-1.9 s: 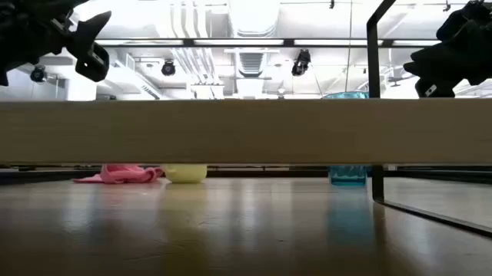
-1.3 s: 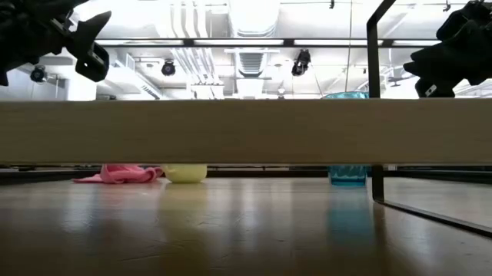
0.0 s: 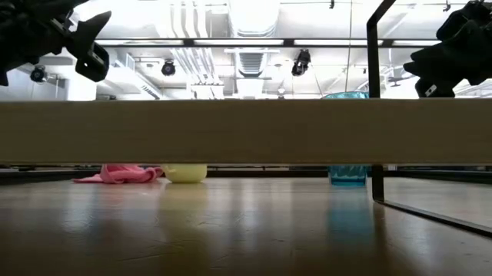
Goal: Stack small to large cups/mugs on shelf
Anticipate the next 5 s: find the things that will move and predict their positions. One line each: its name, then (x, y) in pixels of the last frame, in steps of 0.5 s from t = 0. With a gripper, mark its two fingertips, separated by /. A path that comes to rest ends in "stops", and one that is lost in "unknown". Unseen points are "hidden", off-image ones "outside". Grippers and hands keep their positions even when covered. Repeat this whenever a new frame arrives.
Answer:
robot's left gripper: (120, 10)/outside (119, 10)/outside (119, 10)/outside outside outside outside outside outside (198, 37)/(202, 27) (203, 88)/(210, 83) (211, 117)/(219, 113)
robot's right gripper: (410, 60)/(405, 67) (402, 63)/(398, 69) (388, 71)/(388, 77) (388, 64)/(387, 71) (389, 50)/(387, 58) (389, 48)/(387, 59) (390, 40)/(386, 60) outside/(391, 20) outside/(394, 15) outside/(393, 19) (396, 5)/(392, 24)

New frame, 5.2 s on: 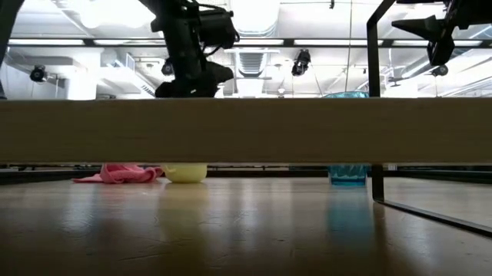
pale yellow mug: (182, 156) (183, 156) (184, 155) (169, 113) (125, 79) (49, 68) (11, 72) (5, 77) (5, 77) (12, 78) (16, 78)
robot's left gripper: (210, 123)/(219, 121) (208, 139)/(216, 138) (212, 139)/(213, 139) (200, 93)/(200, 93) (171, 47)/(171, 47) (103, 17)/(103, 17) (13, 10)/(13, 10) outside outside (34, 30)/(34, 30) (59, 24)/(59, 24)

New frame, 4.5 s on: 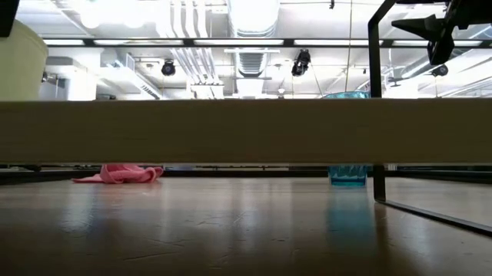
pale yellow mug: (12, 78) (16, 78) (20, 77) (21, 76) (20, 74) (21, 74) (22, 72) stops
robot's left gripper: (34, 30)/(34, 30) (59, 24)/(59, 24) (45, 34)/(45, 34) (42, 32)/(42, 32) (23, 38)/(32, 29) (56, 31)/(68, 21) outside outside outside outside outside
robot's right gripper: (396, 5)/(392, 23) (396, 5)/(392, 23) (396, 5)/(392, 23) (396, 5)/(392, 23) (396, 5)/(392, 23) (396, 5)/(392, 23) (396, 5)/(392, 23) (396, 5)/(392, 23) outside/(395, 9) (457, 17)/(449, 39) outside

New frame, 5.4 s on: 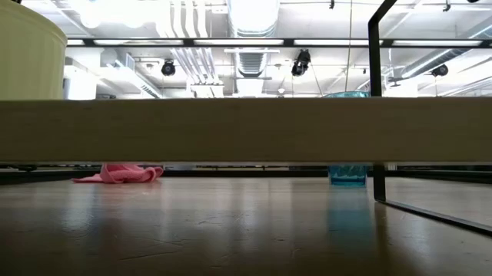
purple mug with white handle: hidden hidden hidden hidden hidden (490, 41) (457, 14) (386, 5) hidden hidden (188, 10)
robot's right gripper: outside outside outside outside outside outside outside outside outside outside outside/(227, 0)

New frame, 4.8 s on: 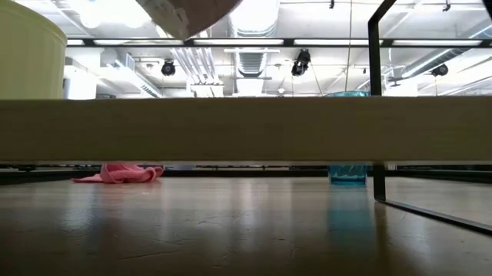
purple mug with white handle: (191, 2) (183, 23) (177, 34) (185, 44) (202, 48) (196, 47) (180, 47) (163, 46) (147, 41) (141, 37) (140, 37)
robot's right gripper: outside (222, 20)/(222, 21) (210, 51)/(210, 52) (231, 60)/(231, 60) (234, 60)/(234, 61) (234, 60)/(234, 61) (230, 55)/(227, 62) (209, 43)/(207, 51) (206, 30)/(203, 39) (200, 24)/(198, 33) outside

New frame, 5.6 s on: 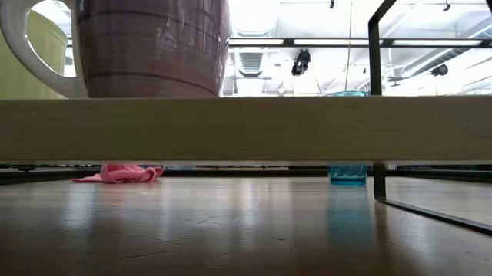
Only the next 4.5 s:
tall blue translucent cup: (347, 138) (347, 138) (347, 138) (342, 127) (333, 110) (324, 92) (309, 39) (289, 8) (283, 0) (298, 0)
robot's left gripper: outside outside outside outside outside outside outside outside outside (216, 3)/outside
robot's right gripper: outside (338, 37)/(338, 41) (368, 87)/(367, 88) (348, 92)/(347, 93) (350, 101)/(350, 102) (330, 59)/(330, 59) outside outside outside outside

